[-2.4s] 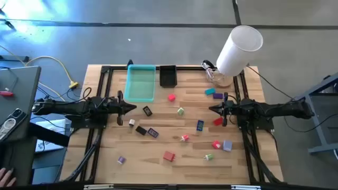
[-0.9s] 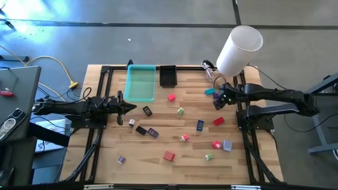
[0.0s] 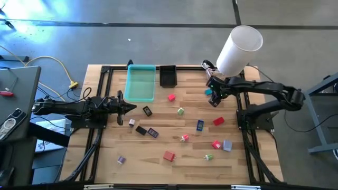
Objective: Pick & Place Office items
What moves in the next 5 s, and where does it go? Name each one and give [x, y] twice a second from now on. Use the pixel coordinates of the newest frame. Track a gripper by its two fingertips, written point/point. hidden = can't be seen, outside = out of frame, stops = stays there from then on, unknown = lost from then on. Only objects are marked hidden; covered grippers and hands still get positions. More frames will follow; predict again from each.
robot's left gripper: [137, 107]/[137, 107] [137, 107]/[137, 107] [137, 107]/[137, 107] [137, 107]/[137, 107] [137, 107]/[137, 107] [137, 107]/[137, 107] [137, 107]/[137, 107] [137, 107]/[137, 107] [137, 107]/[137, 107] [137, 109]/[137, 109] [137, 107]/[136, 115]
robot's right gripper: [215, 98]/[221, 93] [217, 98]/[221, 91] [216, 100]/[220, 94] [215, 103]/[218, 97] [214, 107]/[216, 100] [215, 105]/[217, 98] [216, 107]/[217, 100] [216, 107]/[217, 103] [216, 106]/[217, 102] [204, 111]/[205, 107] [202, 112]/[203, 107]

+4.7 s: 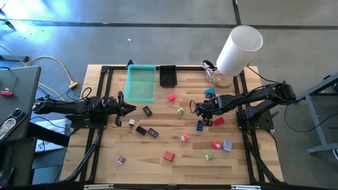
purple eraser: hidden hidden [178, 118] [177, 120] [176, 123] [175, 125] [175, 125] [175, 124] [175, 124] [175, 125] hidden
robot's left gripper: [137, 108]/[137, 110] [137, 104]/[135, 114] [150, 107]/[149, 118] [163, 111]/[162, 122] [164, 114]/[162, 124] [171, 120]/[166, 129] [177, 122]/[171, 131] [178, 123]/[172, 132] [179, 124]/[174, 132] [180, 126]/[176, 132] [179, 130]/[178, 131]
robot's right gripper: [203, 112]/[204, 107] [197, 113]/[198, 108] [180, 119]/[180, 114] [176, 124]/[175, 119] [175, 128]/[173, 124] [175, 129]/[173, 125] [175, 128]/[173, 124] [175, 128]/[174, 124] [175, 128]/[174, 124] [177, 129]/[176, 125] [177, 130]/[176, 126]

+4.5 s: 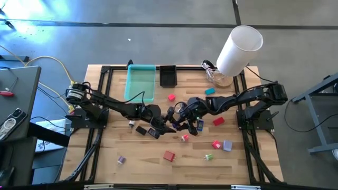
purple eraser: [175, 125] hidden hidden hidden hidden [154, 121] [158, 117] [162, 111] [165, 107] stops
robot's left gripper: [180, 126]/[176, 132] [179, 130]/[178, 131] [178, 130]/[177, 131] [171, 130]/[171, 131] [155, 124]/[155, 126] [156, 118]/[155, 121] [158, 116]/[158, 118] [161, 107]/[161, 109] [165, 104]/[165, 106] stops
robot's right gripper: [177, 129]/[176, 125] [177, 130]/[176, 126] [175, 131]/[174, 123] [179, 129]/[177, 119] [179, 117]/[181, 107] [171, 123]/[170, 113] [168, 120]/[168, 108] [168, 116]/[168, 104] [162, 113]/[164, 101] [163, 111]/[164, 103] [163, 106]/[163, 104]

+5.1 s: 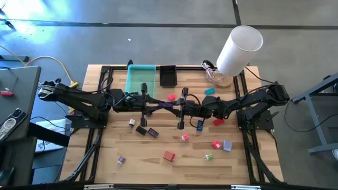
purple eraser: [166, 105] [167, 102] [168, 99] [169, 93] [168, 78] [166, 75] hidden hidden hidden hidden hidden
robot's left gripper: [165, 104]/[165, 107] [165, 105]/[165, 107] [164, 104]/[164, 114] [151, 102]/[150, 110] [150, 102]/[149, 110] [150, 109]/[149, 117] [150, 112]/[149, 120] stops
robot's right gripper: [163, 106]/[163, 104] [163, 107]/[163, 105] [164, 107]/[164, 106] [169, 92]/[170, 91] [167, 80]/[168, 79] [166, 74]/[167, 73] [169, 76]/[170, 75] [170, 74]/[171, 73] [168, 75]/[169, 74] [167, 75]/[169, 73] [164, 73]/[167, 70]

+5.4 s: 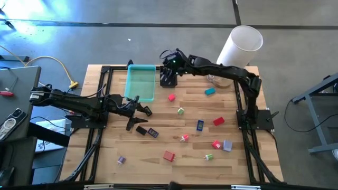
robot's right gripper: [161, 75]/[164, 71] [174, 91]/[175, 88] [196, 90]/[198, 87] [209, 94]/[211, 92] [207, 99]/[209, 97] [205, 97]/[207, 96] [199, 102]/[202, 98] [194, 108]/[199, 103] [196, 104]/[202, 96] [198, 114]/[201, 104] [192, 125]/[193, 115]

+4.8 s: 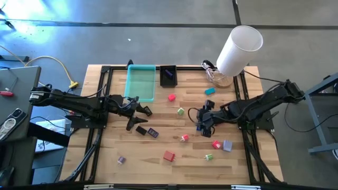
green and white pencil sharpener: [181, 111] [181, 111] [181, 111] hidden hidden hidden hidden [168, 115] [163, 121] stops
robot's left gripper: [150, 114]/[148, 121] [150, 114]/[148, 121] [150, 115]/[148, 123] [150, 114]/[148, 122] [150, 114]/[148, 121] [150, 114]/[148, 121] [150, 113]/[149, 121] [151, 113]/[150, 121] [158, 118]/[155, 124] stops
robot's right gripper: [195, 124]/[197, 115] [184, 123]/[184, 114] [182, 114]/[181, 106] [182, 114]/[179, 107] [182, 114]/[179, 107] [181, 116]/[180, 112] [178, 113]/[179, 109] [171, 118]/[171, 114] [162, 125]/[161, 121] stops

